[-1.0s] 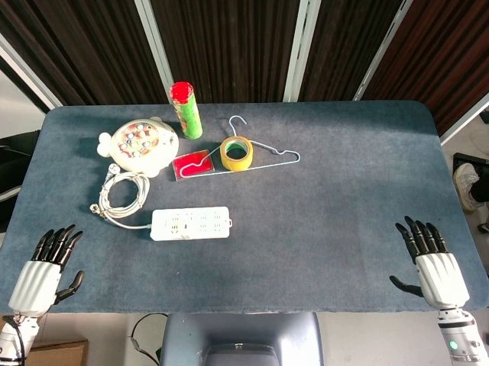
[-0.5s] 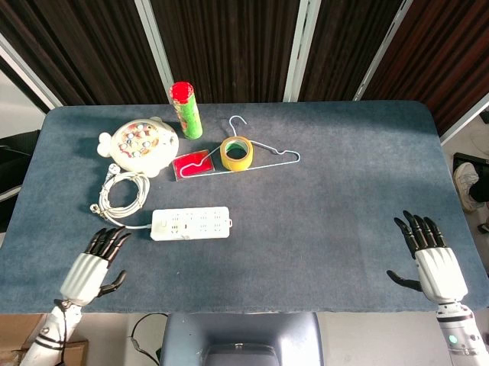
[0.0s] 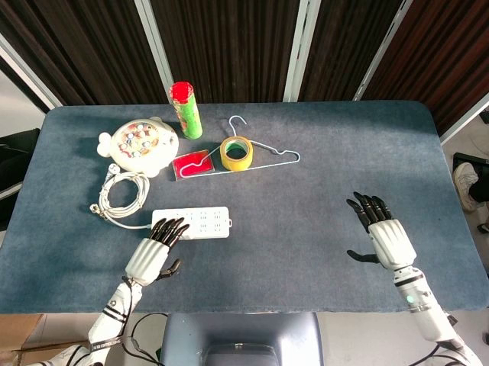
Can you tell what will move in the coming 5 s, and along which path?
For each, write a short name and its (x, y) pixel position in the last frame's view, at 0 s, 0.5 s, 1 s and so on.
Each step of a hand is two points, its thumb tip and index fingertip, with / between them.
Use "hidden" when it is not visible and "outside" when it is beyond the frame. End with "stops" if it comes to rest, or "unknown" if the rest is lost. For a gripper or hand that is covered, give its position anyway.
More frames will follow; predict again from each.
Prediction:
white charger plug: (186, 226) (186, 226) (186, 226) (187, 227) (190, 227) (193, 227) (193, 228) (192, 228) (159, 224) (110, 232) (96, 240)
left robot hand: (179, 260)/(189, 225) (193, 247)/(202, 214) (194, 239)/(202, 207) (193, 239)/(200, 215) (196, 238)/(201, 216) (197, 238)/(203, 216) (199, 239)/(204, 217) (198, 237)/(203, 215) (168, 232)/(169, 207) (125, 240)/(123, 210) (108, 251)/(104, 214)
right robot hand: (348, 252)/(347, 201) (338, 244)/(339, 193) (340, 245)/(340, 192) (332, 248)/(330, 197) (281, 247)/(265, 215) (246, 247)/(224, 226) (242, 249)/(220, 226) (244, 253)/(220, 229) (257, 247)/(234, 220) (288, 241)/(267, 207) (336, 254)/(322, 212)

